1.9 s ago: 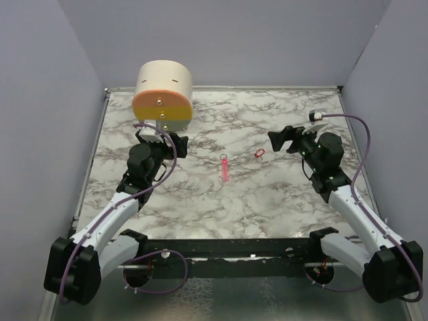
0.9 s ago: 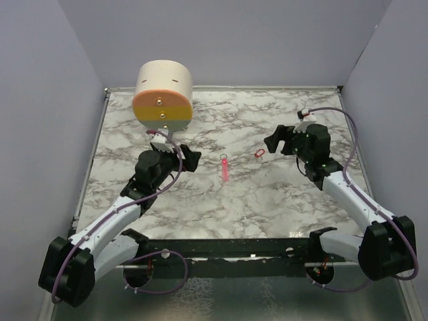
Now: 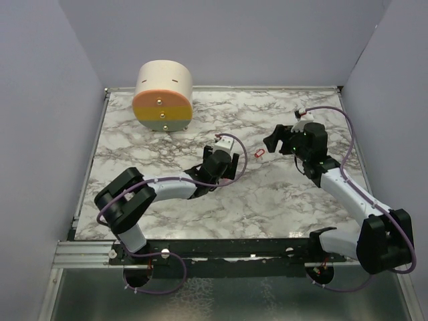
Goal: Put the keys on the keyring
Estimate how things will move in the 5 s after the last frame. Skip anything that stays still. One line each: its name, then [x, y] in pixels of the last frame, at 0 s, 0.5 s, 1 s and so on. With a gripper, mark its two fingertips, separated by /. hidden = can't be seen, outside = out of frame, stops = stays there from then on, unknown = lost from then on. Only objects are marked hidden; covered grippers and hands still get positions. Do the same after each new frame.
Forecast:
keyring with pink strap: [225, 168] hidden hidden hidden hidden hidden hidden [207, 172] stops
robot's left gripper: [216, 160]/[233, 165] [217, 163]/[231, 167] [218, 164]/[228, 167] [210, 165]/[218, 167] [201, 165]/[211, 168] [205, 160]/[217, 164] [207, 159]/[212, 160] [209, 162]/[210, 162] [210, 162]/[210, 162] [202, 160]/[217, 165] [202, 165]/[215, 169]

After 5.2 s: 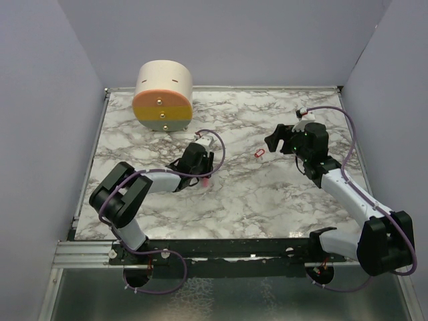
keyring with pink strap: [207, 174] [209, 174] [213, 174] [217, 174] [225, 171] [232, 179] [231, 179] [231, 179] hidden hidden hidden
robot's left gripper: [205, 166]/[213, 168] [210, 167]/[211, 167] [215, 166]/[215, 166] [220, 164]/[220, 164] [228, 164]/[229, 165] [241, 177]/[241, 177] [234, 178]/[235, 180] [234, 172]/[242, 181] [240, 164]/[251, 174] [237, 168]/[248, 175] [237, 170]/[246, 176]

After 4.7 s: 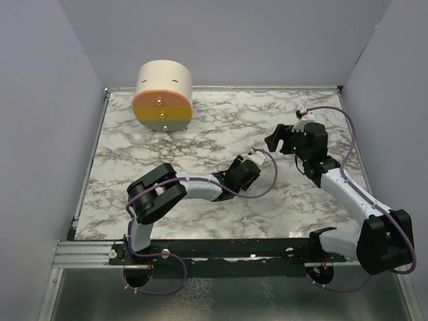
keyring with pink strap: hidden hidden hidden hidden hidden [235, 177] [235, 179] [230, 176] [223, 170] [219, 166] [219, 166]
robot's left gripper: [237, 170]/[246, 177] [237, 171]/[245, 177] [237, 170]/[244, 175] [234, 171]/[237, 174] [233, 173]/[233, 173] [240, 171]/[240, 171] [244, 179]/[244, 180] [243, 183]/[243, 183] [223, 160]/[227, 162] [211, 156]/[222, 159] [194, 157]/[207, 159]
robot's right gripper: [266, 138]/[284, 138] [266, 138]/[284, 138] [267, 138]/[284, 138] [267, 138]/[284, 138] [267, 138]/[284, 138] [266, 139]/[284, 138] [266, 141]/[283, 141] [266, 141]/[283, 141] [266, 141]/[283, 141] [258, 146]/[275, 145] [235, 153]/[250, 148]

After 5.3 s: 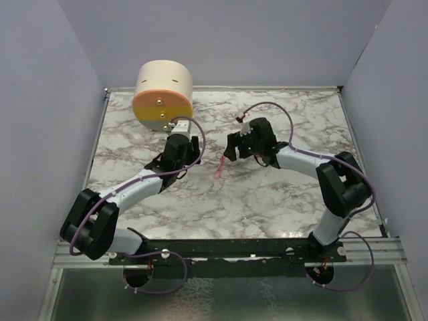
keyring with pink strap: [219, 166] [219, 166] [219, 166] [220, 166] [222, 166] [235, 156] [250, 148] [265, 147] [278, 149] [286, 150] [288, 152]
robot's left gripper: [186, 151]/[199, 151] [183, 153]/[196, 153] [182, 152]/[195, 153] [182, 152]/[195, 152] [184, 154]/[197, 154] [194, 153]/[206, 154] [209, 152]/[220, 155] [231, 152]/[241, 157] [246, 153]/[256, 158] [258, 146]/[268, 151] [259, 147]/[271, 152]
robot's right gripper: [225, 153]/[238, 148] [218, 154]/[227, 149] [217, 156]/[223, 152] [219, 153]/[220, 152] [224, 153]/[225, 152] [234, 146]/[235, 145] [251, 140]/[252, 140] [266, 137]/[267, 137] [285, 139]/[287, 139] [293, 139]/[294, 139] [293, 139]/[295, 139]

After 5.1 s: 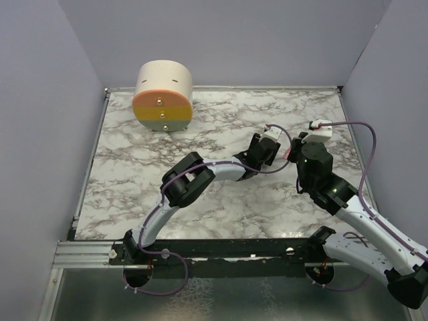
robot's left gripper: [257, 147]/[269, 152] [254, 145]/[265, 151] [247, 149]/[259, 154] [233, 150]/[246, 155] [238, 149]/[249, 155] [254, 143]/[261, 146] [250, 148]/[256, 151] [248, 150]/[254, 152] [250, 151]/[255, 152] [252, 151]/[255, 153] [253, 152]/[255, 153]

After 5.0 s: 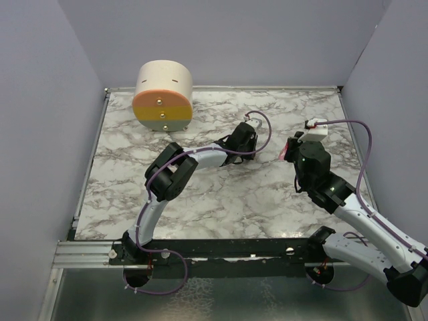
keyring with pink strap: [284, 150] [280, 150] [271, 150] [259, 151] [251, 152] [246, 152] [240, 152] stops
key with red tag: hidden hidden [249, 152] [246, 144] [241, 144] stops
robot's left gripper: [253, 152]/[255, 153] [253, 153]/[253, 153] [249, 141]/[249, 141] [246, 134]/[246, 134] [240, 139]/[240, 139] [236, 134]/[236, 134] stops
robot's right gripper: [290, 138]/[291, 138] [289, 138]/[291, 138] [277, 139]/[278, 139] [262, 142]/[263, 141] [255, 142]/[256, 142] [249, 144]/[250, 144] [244, 143]/[245, 143] stops

